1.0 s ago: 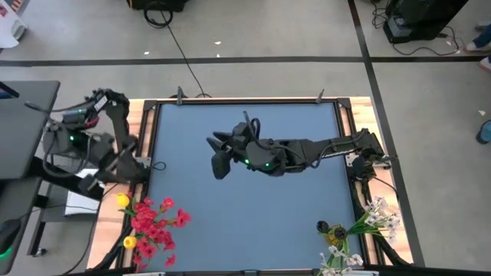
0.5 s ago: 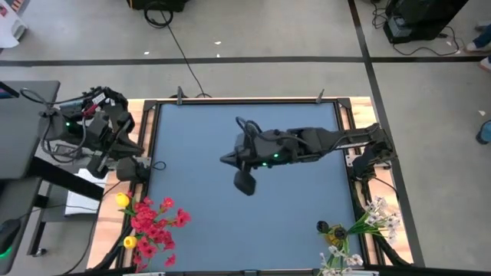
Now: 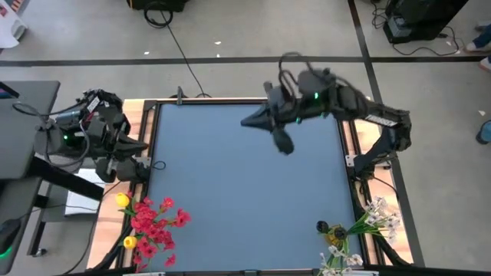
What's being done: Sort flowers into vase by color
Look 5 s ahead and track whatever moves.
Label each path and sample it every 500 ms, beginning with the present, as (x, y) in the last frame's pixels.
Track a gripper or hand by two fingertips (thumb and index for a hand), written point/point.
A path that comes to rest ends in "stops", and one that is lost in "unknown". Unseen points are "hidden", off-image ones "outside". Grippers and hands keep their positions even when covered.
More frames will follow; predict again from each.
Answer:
robot's left gripper: (148, 148)/(148, 149) (180, 155)/(180, 156) (180, 140)/(180, 140) (193, 154)/(193, 154) (195, 160)/(195, 160) (196, 156)/(196, 157) (196, 164)/(196, 165) (184, 162)/(184, 162) (184, 162)/(184, 162) (188, 164)/(188, 164) (191, 166)/(191, 166)
robot's right gripper: (242, 128)/(242, 127) (239, 122)/(239, 122) (262, 118)/(262, 117) (282, 119)/(281, 118) (278, 141)/(278, 141) (278, 138)/(278, 138) (282, 145)/(282, 145) (299, 144)/(299, 144) (305, 142)/(305, 142) (308, 143)/(308, 142) (307, 150)/(307, 150)

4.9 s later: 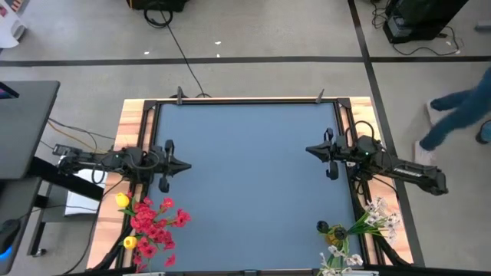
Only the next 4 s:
human hand: outside outside outside outside outside (2, 212)/(18, 215) (2, 218)/(16, 223) (2, 223)/(14, 230) (2, 226)/(12, 234)

